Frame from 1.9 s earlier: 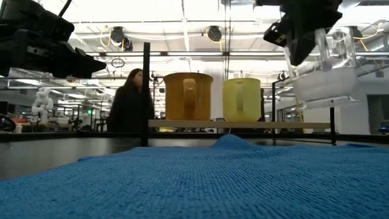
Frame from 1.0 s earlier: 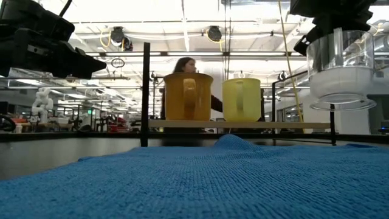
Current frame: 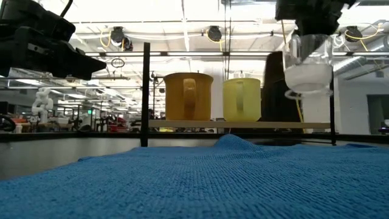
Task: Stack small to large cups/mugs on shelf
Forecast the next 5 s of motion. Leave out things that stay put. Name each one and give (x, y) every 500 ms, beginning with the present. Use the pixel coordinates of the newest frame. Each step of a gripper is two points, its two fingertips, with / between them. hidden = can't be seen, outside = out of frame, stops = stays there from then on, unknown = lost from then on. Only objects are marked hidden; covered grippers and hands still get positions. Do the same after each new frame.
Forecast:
clear glass mug: (308, 66) (295, 63) (288, 74) (286, 86) (286, 96) (287, 103) (288, 103) (286, 103) stops
right gripper: (295, 62)/(300, 63) (286, 59)/(290, 60) (279, 69)/(282, 70) (278, 78)/(281, 79) (276, 87)/(280, 88) (274, 95)/(278, 96) (275, 97)/(280, 96) (273, 96)/(280, 95) (270, 90)/(278, 88) (264, 62)/(270, 62) (260, 40)/(263, 40)

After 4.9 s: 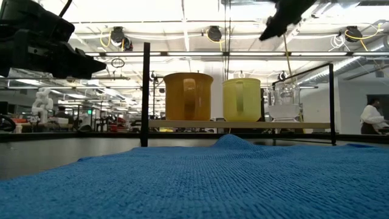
left gripper: (106, 66)/(104, 64) (106, 66)/(104, 64) (100, 63)/(98, 60) (89, 58)/(86, 56) (82, 51)/(79, 49) (77, 46)/(74, 44) (82, 56)/(79, 53) (86, 50)/(84, 47) (89, 30)/(86, 27) (92, 52)/(89, 49) (94, 75)/(92, 72)
right gripper: (260, 40)/(263, 40) outside (305, 5)/(315, 6) (322, 17)/(331, 18) (329, 38)/(338, 37) (348, 39)/(357, 38) (351, 32)/(359, 32) (346, 27)/(353, 27) (337, 23)/(344, 23) (334, 17)/(341, 17) (331, 11)/(337, 11)

